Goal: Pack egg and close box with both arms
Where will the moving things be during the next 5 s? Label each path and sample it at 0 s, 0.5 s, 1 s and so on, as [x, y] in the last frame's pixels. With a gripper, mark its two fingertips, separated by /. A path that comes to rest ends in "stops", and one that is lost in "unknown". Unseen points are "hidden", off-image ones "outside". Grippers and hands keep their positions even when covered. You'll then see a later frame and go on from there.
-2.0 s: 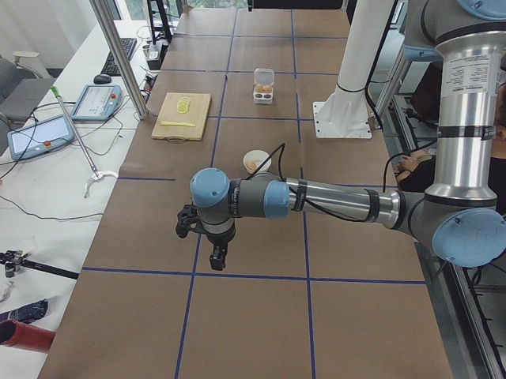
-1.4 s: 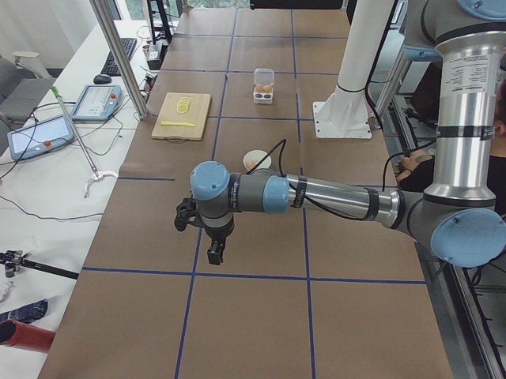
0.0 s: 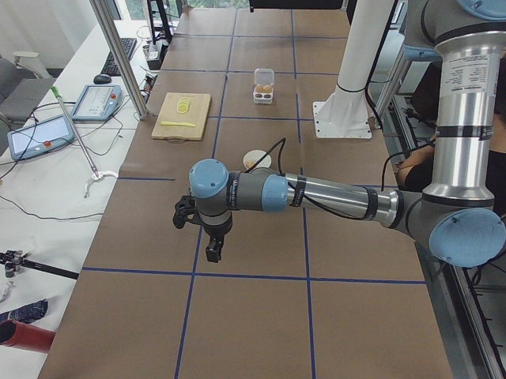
robot's left gripper: [218, 258]/[226, 231] [218, 257]/[226, 230] [213, 254]/[223, 228] [207, 238]/[221, 216] [220, 195]/[236, 179] [237, 167]/[253, 155] [246, 164]/[260, 156] [245, 161]/[258, 153] [247, 164]/[260, 156] [250, 165]/[263, 157] [250, 166]/[263, 159]
robot's right gripper: [253, 14]/[252, 8] [253, 15]/[253, 9] [254, 17]/[254, 12] [255, 20]/[254, 16] [255, 20]/[252, 16] [255, 20]/[253, 16] stops

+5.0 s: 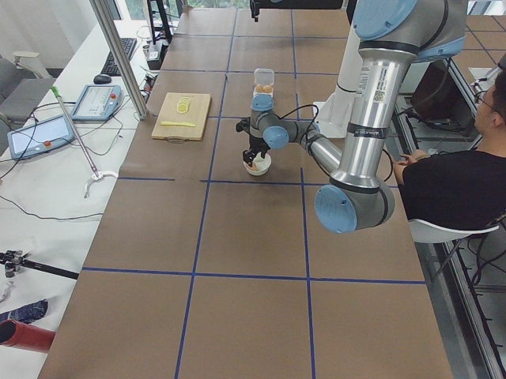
brown egg: [251, 166] [252, 166] [254, 166] [255, 166] [255, 166] [256, 164] [257, 155] [258, 145] [258, 128] [259, 109] [259, 99]
robot's left gripper: [250, 166]/[262, 159] [250, 167]/[262, 160] [250, 169]/[261, 161] [250, 170]/[261, 162] [250, 170]/[260, 163] [251, 169]/[259, 164] [252, 163]/[260, 159] [253, 150]/[260, 145] [253, 131]/[258, 125] [259, 113]/[262, 106] [261, 98]/[263, 91]

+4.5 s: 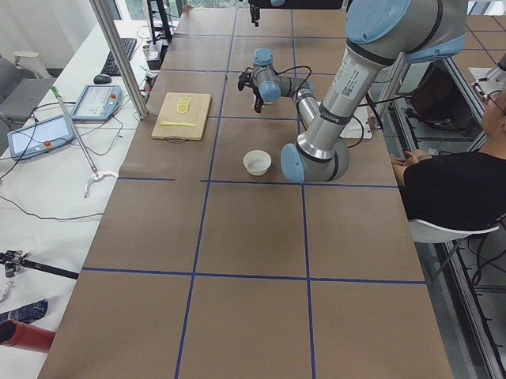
brown egg: [259, 109] [259, 99] [260, 90] [261, 90] [261, 92] [259, 96] hidden hidden hidden [259, 95] [259, 95]
robot's left gripper: [259, 113]/[262, 106] [261, 98]/[263, 91] [261, 93]/[262, 86] [263, 93]/[264, 85] [263, 93]/[264, 85] [262, 94]/[265, 81] [258, 102]/[260, 88] [234, 122]/[240, 109] [202, 139]/[213, 126] [190, 155]/[204, 143] [187, 204]/[203, 189]
robot's right gripper: [257, 29]/[254, 25] [259, 32]/[256, 29] [259, 32]/[256, 29] [259, 33]/[256, 29] [259, 33]/[257, 30] [260, 33]/[257, 30] [257, 39]/[255, 36] [255, 59]/[255, 55] [263, 87]/[265, 83] [260, 75]/[263, 71] [248, 47]/[251, 44]

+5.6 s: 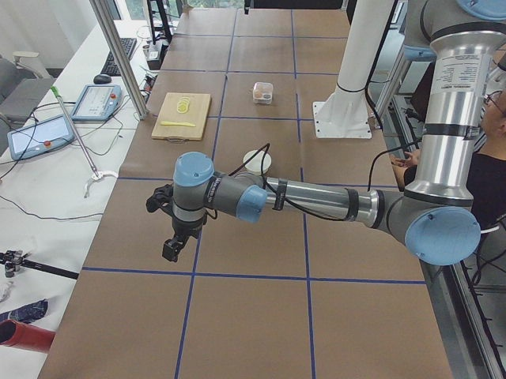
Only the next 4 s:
robot's left gripper: [175, 259]/[195, 238] [190, 270]/[207, 246] [202, 281]/[217, 254] [209, 286]/[221, 258] [219, 289]/[225, 260] [225, 286]/[229, 257] [218, 275]/[229, 249] [213, 273]/[227, 248] [212, 273]/[226, 248]
robot's right gripper: [247, 16]/[247, 13] [252, 8]/[251, 3] stops

